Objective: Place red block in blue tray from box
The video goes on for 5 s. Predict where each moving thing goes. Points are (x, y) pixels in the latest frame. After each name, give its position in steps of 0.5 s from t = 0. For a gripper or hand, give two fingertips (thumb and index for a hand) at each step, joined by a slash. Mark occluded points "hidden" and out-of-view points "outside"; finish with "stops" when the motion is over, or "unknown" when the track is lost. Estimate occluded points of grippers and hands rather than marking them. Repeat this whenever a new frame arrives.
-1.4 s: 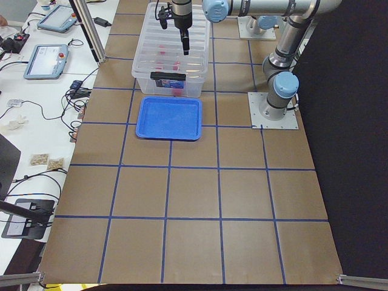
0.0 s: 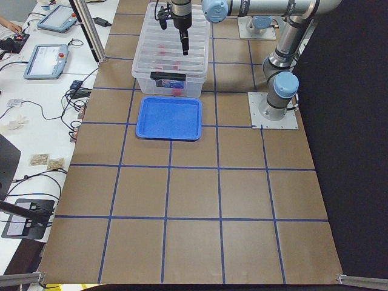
clear plastic box lid: (173, 38) (173, 34) (174, 28) (175, 21) (176, 16) (177, 14) stops
robot's left gripper: (186, 55)/(184, 42) (185, 56)/(183, 43) (185, 57)/(182, 44) (183, 58)/(181, 45) (182, 62)/(180, 49) (180, 61)/(180, 48) (178, 59)/(179, 47) (178, 66)/(181, 55) (179, 71)/(182, 61) (180, 80)/(183, 70) (181, 84)/(183, 74)
robot's right gripper: (177, 7)/outside (177, 3)/outside outside outside outside outside outside outside outside outside outside

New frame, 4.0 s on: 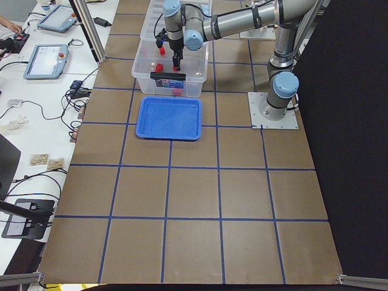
red block: hidden hidden hidden hidden hidden hidden hidden hidden hidden (167, 53) (165, 76)
robot's left gripper: (179, 71)/(182, 61) (181, 80)/(183, 70) (181, 84)/(183, 74) (180, 86)/(183, 76) (180, 87)/(182, 77) (181, 87)/(182, 79) (181, 86)/(182, 82) (180, 83)/(180, 80) (174, 71)/(175, 67) (168, 56)/(168, 52) (162, 77)/(163, 73)

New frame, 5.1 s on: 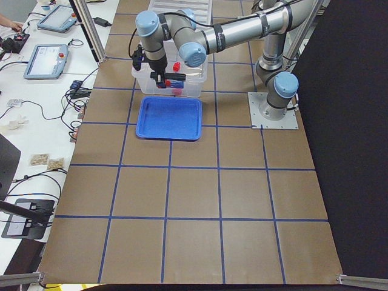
red block: (164, 83) (168, 105) (167, 113) (167, 119) (167, 122) stops
human hand: (18, 30)/(22, 30) (18, 30)/(22, 30) (19, 30)/(23, 28) (19, 29)/(23, 27) (20, 28)/(25, 24) stops
robot's left gripper: (164, 86)/(164, 82) (168, 109)/(168, 104) (168, 118)/(168, 114) (168, 123)/(168, 119) (169, 126)/(169, 121) (167, 127)/(168, 116) (163, 110)/(163, 95) (166, 73)/(167, 58) (172, 55)/(174, 41) (180, 52)/(181, 39) (181, 53)/(183, 40)

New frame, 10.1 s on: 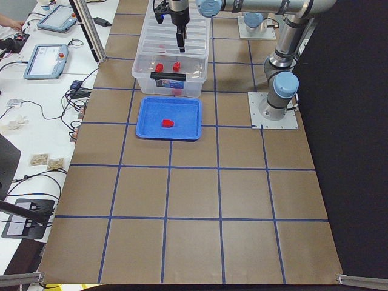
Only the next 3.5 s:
clear plastic box lid: (175, 22) (174, 29) (173, 35) (173, 38) stops
robot's right gripper: outside outside (177, 2)/outside (176, 3)/outside (176, 3)/outside outside outside outside

